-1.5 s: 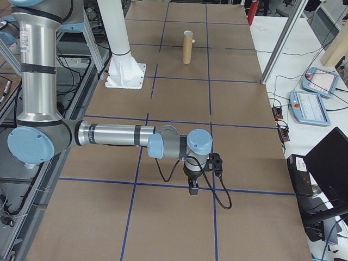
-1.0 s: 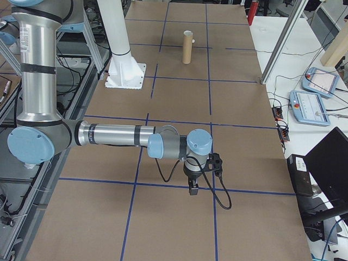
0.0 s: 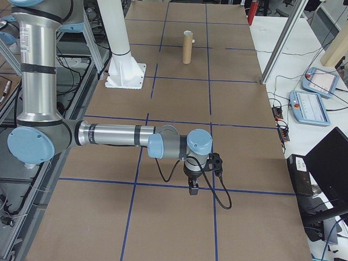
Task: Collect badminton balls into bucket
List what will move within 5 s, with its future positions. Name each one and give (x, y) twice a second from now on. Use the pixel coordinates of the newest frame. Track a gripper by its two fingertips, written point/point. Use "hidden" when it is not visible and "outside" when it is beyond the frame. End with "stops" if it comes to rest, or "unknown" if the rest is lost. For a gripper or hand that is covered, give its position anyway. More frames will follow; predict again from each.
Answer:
left black gripper: outside outside outside (188, 16)/(194, 16) (187, 22)/(194, 22) (187, 26)/(194, 26) (186, 30)/(193, 30) (186, 34)/(193, 34) (187, 36)/(194, 36) stops

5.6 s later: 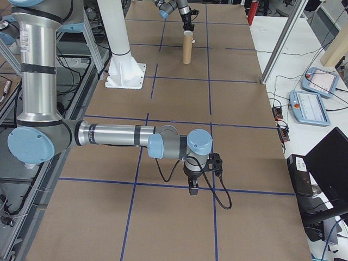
white badminton shuttlecock: (191, 40) (190, 38) (194, 30) (197, 22) (201, 13) (206, 7) (206, 8) (203, 15) (200, 21) stops
left black gripper: (188, 36)/(192, 35) (187, 33)/(191, 33) (191, 26)/(194, 26) (195, 19)/(197, 18) (199, 12)/(201, 11) (204, 6)/(206, 6) (204, 8)/(206, 7) (200, 15)/(203, 14) (197, 21)/(199, 20) stops

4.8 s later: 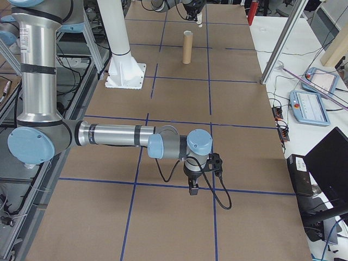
white badminton shuttlecock: (199, 20) (199, 22) (199, 24) (197, 25) (195, 25) (193, 26) (191, 28) (190, 31) (188, 34) stops
left black gripper: (195, 21)/(198, 20) (195, 22)/(199, 21) (195, 24)/(199, 23) (194, 24)/(197, 23) (192, 24)/(196, 24) (191, 25)/(195, 24) (189, 25)/(193, 25) (187, 26)/(192, 25) (186, 27)/(191, 26) (189, 24)/(193, 24) (192, 20)/(195, 22)

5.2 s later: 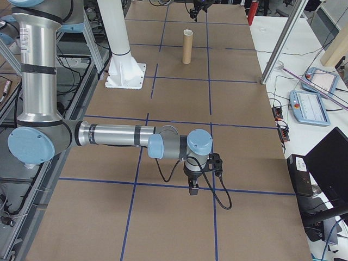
left black gripper: (193, 19)/(196, 21) (202, 15)/(204, 17) (211, 12)/(213, 13) outside outside outside outside outside outside outside outside

